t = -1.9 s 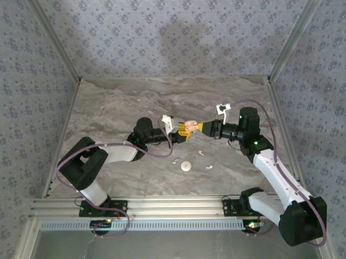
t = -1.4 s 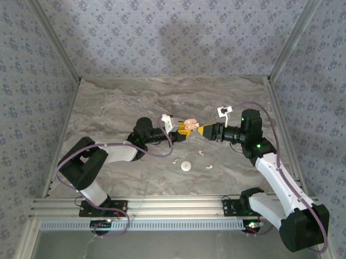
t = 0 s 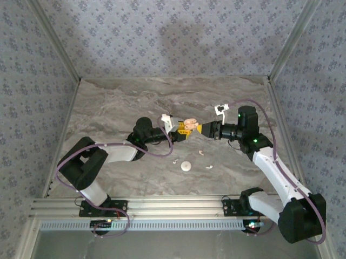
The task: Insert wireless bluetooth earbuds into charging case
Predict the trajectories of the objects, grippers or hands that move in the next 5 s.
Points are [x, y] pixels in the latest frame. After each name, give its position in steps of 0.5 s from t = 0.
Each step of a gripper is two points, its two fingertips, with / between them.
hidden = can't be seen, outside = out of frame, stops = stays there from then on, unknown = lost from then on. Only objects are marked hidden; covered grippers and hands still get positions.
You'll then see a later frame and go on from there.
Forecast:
pink charging case: [191, 125] [190, 124] [190, 124] [190, 124] [191, 125] [190, 126] [184, 134] [173, 133] [167, 130] [167, 129] [169, 131]
pink earbud: [195, 126] [195, 125] [194, 125] [194, 125] [194, 127] [194, 127] [188, 136] [176, 134] [171, 131] [170, 130] [173, 132]
robot's left gripper: [191, 127]/[192, 131] [190, 127]/[192, 130] [190, 126]/[192, 130] [191, 126]/[192, 130] [191, 128]/[192, 131] [190, 129]/[191, 132] [184, 137]/[185, 140] [173, 135]/[175, 138] [167, 132]/[169, 134] stops
robot's right gripper: [197, 127]/[199, 126] [195, 128]/[197, 127] [193, 128]/[195, 127] [192, 128]/[194, 126] [197, 126]/[200, 124] [203, 127]/[207, 126] [209, 150]/[215, 151] [202, 147]/[209, 145] [199, 150]/[205, 146] [199, 152]/[203, 149] [199, 152]/[203, 150]

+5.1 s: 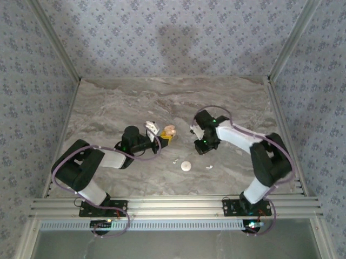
pink charging case: [170, 131] [182, 129] [187, 127] stops
pink earbud: [174, 132] [185, 130] [189, 128] hidden hidden hidden hidden hidden hidden hidden [192, 128]
robot's left gripper: [170, 134]/[172, 136] [182, 132]/[184, 135] [187, 129]/[189, 132] stops
robot's right gripper: [200, 150]/[203, 148] [201, 127]/[205, 126] [194, 120]/[197, 119] [188, 122]/[192, 121] [186, 125]/[189, 123] [187, 123]/[190, 122] [186, 123]/[189, 121] [186, 124]/[190, 122] [186, 125]/[191, 122] [188, 125]/[196, 122] [198, 126]/[207, 120]

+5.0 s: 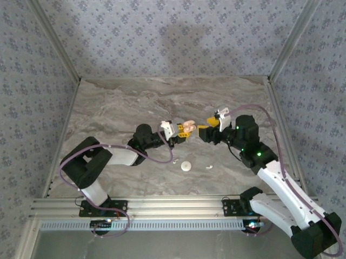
pink charging case: [189, 126] [188, 134] [188, 136] [187, 135] [193, 131] [204, 125] [210, 123] [211, 126] [213, 129] stops
pink earbud: [192, 128] [191, 136] hidden hidden hidden hidden hidden hidden hidden hidden hidden
pink earbud: [187, 129] [185, 137] [185, 138] hidden hidden hidden hidden hidden hidden hidden hidden
robot's left gripper: [189, 128]/[191, 132] [188, 136]/[189, 139] [188, 137]/[188, 141] [187, 137]/[188, 141] [194, 125]/[195, 128] [205, 122]/[208, 121] [215, 125]/[217, 124] [215, 131]/[218, 130] [211, 133]/[217, 130] [207, 129]/[215, 127] [175, 125]/[184, 124]
robot's right gripper: [198, 126]/[207, 120] [194, 140]/[200, 123] [190, 144]/[191, 127] [193, 151]/[193, 138] [210, 133]/[219, 128] [231, 122]/[240, 126] [235, 120]/[244, 126] [235, 121]/[243, 127] [233, 122]/[242, 128] [230, 121]/[239, 127] [214, 130]/[226, 133]

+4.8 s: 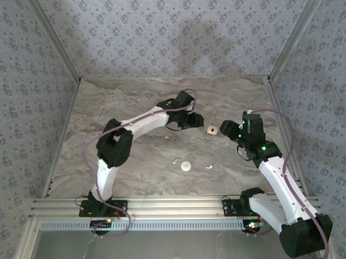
round white charging case: [186, 166] [186, 166] [186, 166] [186, 166] [186, 166] [187, 166] hidden hidden [179, 134] [176, 135] [176, 136]
robot's left gripper: [194, 125]/[202, 124] [161, 137]/[170, 136] [147, 149]/[156, 147] [137, 154]/[146, 151] [137, 153]/[146, 150] [137, 153]/[146, 150] [149, 138]/[157, 138] [167, 140]/[172, 148] [172, 135]/[177, 143] [173, 134]/[177, 142] [174, 137]/[177, 141]
robot's right gripper: [224, 124]/[234, 129] [200, 140]/[213, 139] [191, 150]/[203, 146] [180, 160]/[193, 154] [179, 168]/[192, 163] [181, 168]/[190, 165] [185, 148]/[194, 148] [182, 133]/[188, 133] [174, 136]/[179, 135] [172, 136]/[176, 135] [171, 137]/[177, 135]

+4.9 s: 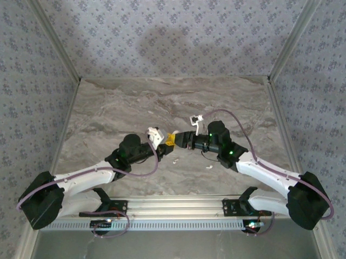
round white charging case: [176, 135] [177, 138] [178, 141] [179, 144] [179, 146] [181, 151] [181, 153] [181, 152] [182, 149] stops
robot's left gripper: [174, 137]/[177, 141] [173, 137]/[174, 141] [178, 143]/[178, 146] [178, 146]/[178, 149] [178, 147]/[178, 151] [177, 141]/[178, 152] [178, 147]/[179, 158] [179, 152]/[179, 156] [180, 149]/[181, 152] stops
robot's right gripper: [171, 136]/[176, 135] [184, 137]/[192, 128] [191, 150]/[192, 137] [186, 150]/[185, 137] [182, 149]/[180, 143] [185, 151]/[185, 148] [186, 154]/[185, 151] [182, 154]/[181, 150] [190, 153]/[191, 143] [186, 154]/[186, 144] [186, 151]/[186, 147]

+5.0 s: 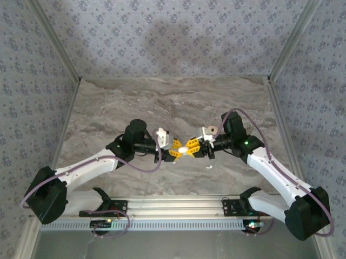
round white charging case: [183, 150] [183, 149] [183, 148] [183, 147] [183, 146] [180, 143] [177, 140] stops
robot's left gripper: [182, 147]/[182, 154] [182, 146]/[182, 157] [182, 149]/[182, 154] [182, 147]/[182, 151] [182, 148]/[182, 151] [178, 146]/[179, 149] [176, 142]/[177, 145] stops
robot's right gripper: [186, 151]/[186, 147] [188, 151]/[188, 148] [185, 150]/[184, 147] [184, 149]/[184, 140] [188, 139]/[188, 131] [192, 135]/[194, 128] [209, 147]/[216, 149] [211, 166]/[217, 169] [208, 165]/[214, 168] [205, 155]/[211, 158] [209, 162]/[215, 165]

